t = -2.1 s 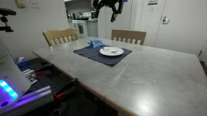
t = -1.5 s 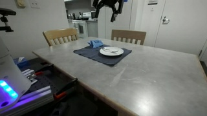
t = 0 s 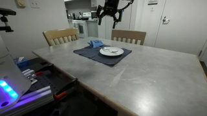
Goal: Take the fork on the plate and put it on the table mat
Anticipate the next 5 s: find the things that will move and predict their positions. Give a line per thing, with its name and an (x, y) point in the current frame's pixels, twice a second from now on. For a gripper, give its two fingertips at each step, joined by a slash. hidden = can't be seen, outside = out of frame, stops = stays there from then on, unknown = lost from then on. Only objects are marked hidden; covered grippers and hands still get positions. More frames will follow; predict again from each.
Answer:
gripper: (114, 29)/(101, 26) (117, 27)/(104, 26) (118, 30)/(106, 30) (115, 33)/(104, 34) (113, 34)/(102, 36) (109, 42)/(100, 43) (111, 45)/(103, 47) (110, 45)/(103, 47) (109, 46)/(102, 48) (109, 49)/(102, 51) (110, 49)/(103, 51)

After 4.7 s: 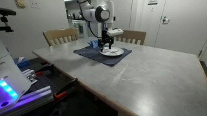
silver fork: (110, 51) (110, 51) (109, 51) (109, 51) (108, 50) (108, 49) (103, 46) (96, 45) (90, 46) (89, 48) (88, 50)
gripper: (109, 49)/(102, 51) (110, 49)/(104, 51) (109, 49)/(104, 51) (108, 51)/(105, 52) (107, 51)/(106, 52) (107, 50)/(106, 50) (103, 46)/(102, 46) (95, 46)/(94, 46) (90, 47)/(89, 47) (89, 48)/(88, 48) (88, 50)/(87, 50)

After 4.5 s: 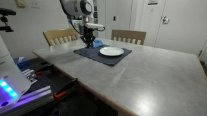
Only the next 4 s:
gripper: (89, 48)/(88, 48) (88, 50)/(88, 50) (88, 50)/(87, 50) (89, 50)/(88, 50) (88, 50)/(88, 50) (90, 51)/(90, 51) (91, 51)/(90, 51) (93, 50)/(87, 52) (95, 47)/(87, 50)

